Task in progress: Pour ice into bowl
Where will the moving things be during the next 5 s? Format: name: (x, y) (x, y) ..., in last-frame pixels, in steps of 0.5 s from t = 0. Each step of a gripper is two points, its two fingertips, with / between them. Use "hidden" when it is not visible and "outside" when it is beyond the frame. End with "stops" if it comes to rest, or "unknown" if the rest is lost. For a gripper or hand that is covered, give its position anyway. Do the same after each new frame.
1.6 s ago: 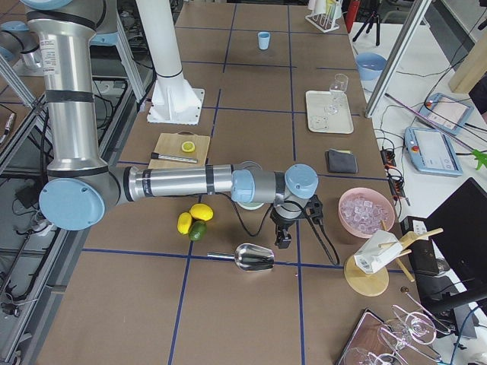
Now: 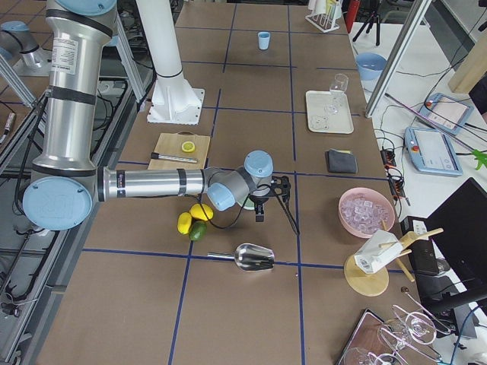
light green bowl: (250, 198) (251, 198) (252, 198) (256, 175) (259, 131) (259, 100) (257, 95) (256, 90) stops
robot's left gripper: outside outside outside outside outside outside outside outside outside (274, 9)/(270, 15) (264, 22)/(262, 29)
robot's right gripper: (259, 197)/(259, 218) (256, 197)/(254, 217) (250, 201)/(249, 216) (250, 193)/(250, 194) (257, 142)/(257, 143) (251, 101)/(251, 102) (251, 96)/(251, 97) (248, 100)/(248, 100) (252, 88)/(248, 96) (263, 75)/(255, 90) (265, 81)/(258, 96)

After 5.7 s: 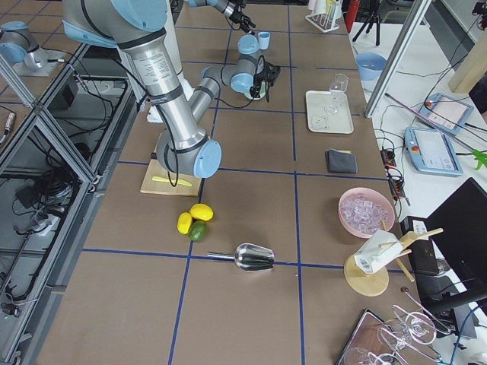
robot's left gripper: (255, 26)/(255, 33) (255, 29)/(255, 36) (256, 34)/(256, 41) (257, 39)/(256, 46) (260, 37)/(259, 45) (264, 37)/(264, 45) (266, 37)/(266, 44) (267, 38)/(267, 45) (269, 38)/(270, 44) (275, 39)/(274, 46) (271, 46)/(268, 55)
robot's right gripper: (266, 81)/(259, 97) (276, 76)/(268, 92) (277, 75)/(269, 92) (277, 75)/(269, 92) (276, 77)/(268, 94) stops

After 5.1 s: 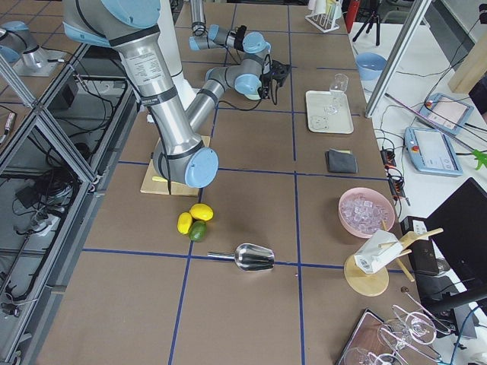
robot's left gripper: (269, 48)/(265, 58) (265, 56)/(261, 68) (265, 63)/(260, 73) (265, 66)/(260, 74) (264, 69)/(260, 75) (265, 68)/(261, 73) (266, 66)/(261, 71) (266, 64)/(260, 72) (265, 58)/(259, 68) (262, 53)/(260, 63) (266, 40)/(266, 48)
robot's right gripper: (276, 81)/(268, 98) (278, 87)/(269, 103) (281, 89)/(272, 105) (281, 91)/(272, 107) (281, 95)/(271, 111) (280, 97)/(271, 113) (280, 97)/(271, 113) (280, 97)/(271, 113) (280, 95)/(272, 111) stops

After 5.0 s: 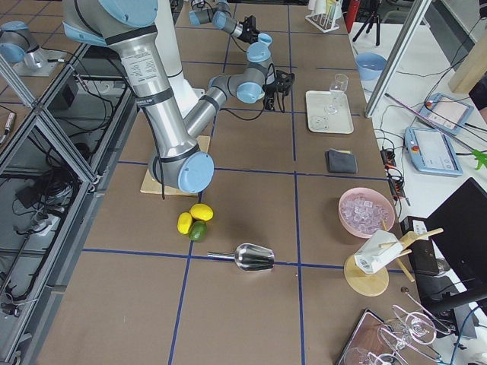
robot's left gripper: (265, 41)/(266, 49) (266, 37)/(267, 43) (268, 32)/(269, 38) (269, 36)/(270, 41) (269, 37)/(270, 43) (269, 37)/(270, 43) (268, 33)/(270, 42) (265, 32)/(266, 41) (260, 36)/(259, 43) (253, 34)/(248, 42) (254, 25)/(248, 33)
robot's right gripper: (280, 93)/(273, 109) (280, 93)/(273, 109) (279, 92)/(272, 108) (278, 92)/(271, 108) (277, 92)/(270, 108) (276, 92)/(270, 108) (276, 92)/(269, 108) (276, 92)/(268, 108) (275, 92)/(268, 108) (271, 87)/(263, 103) (257, 81)/(251, 96)

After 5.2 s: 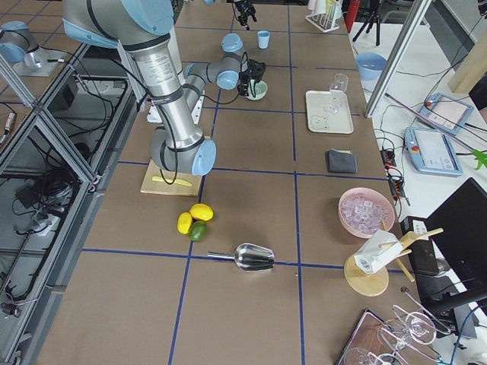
light green bowl: (256, 90) (256, 90) (256, 90) (256, 90) (259, 83) (259, 98) (256, 123) (254, 150) (252, 177) (251, 182) (251, 182)
robot's right gripper: (254, 80)/(247, 95) (252, 88)/(246, 100) (251, 92)/(247, 102) (250, 96)/(249, 99) (255, 91)/(254, 92) (255, 103)/(255, 104) (255, 143)/(255, 144) (249, 181)/(249, 182) (248, 193)/(248, 194) (248, 197)/(248, 198) (253, 191)/(252, 201)

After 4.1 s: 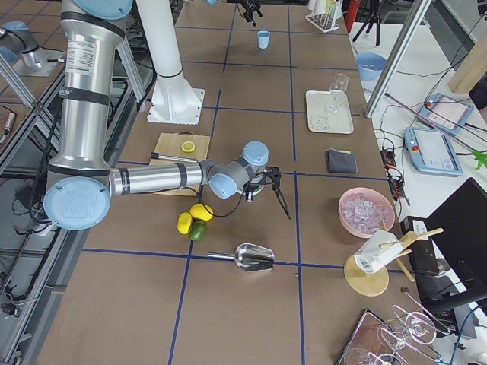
robot's left gripper: (261, 17)/(255, 25) (261, 17)/(255, 25) (261, 17)/(255, 25) (259, 18)/(252, 25) outside/(262, 7) outside outside outside stops
robot's right gripper: (248, 195)/(248, 196) (248, 197)/(248, 198) (255, 188)/(254, 202) (263, 191)/(263, 214) (263, 219)/(267, 244) (263, 222)/(267, 247) (262, 221)/(267, 246) (262, 220)/(266, 245) (262, 219)/(266, 244) (261, 214)/(265, 240) (260, 214)/(264, 239)

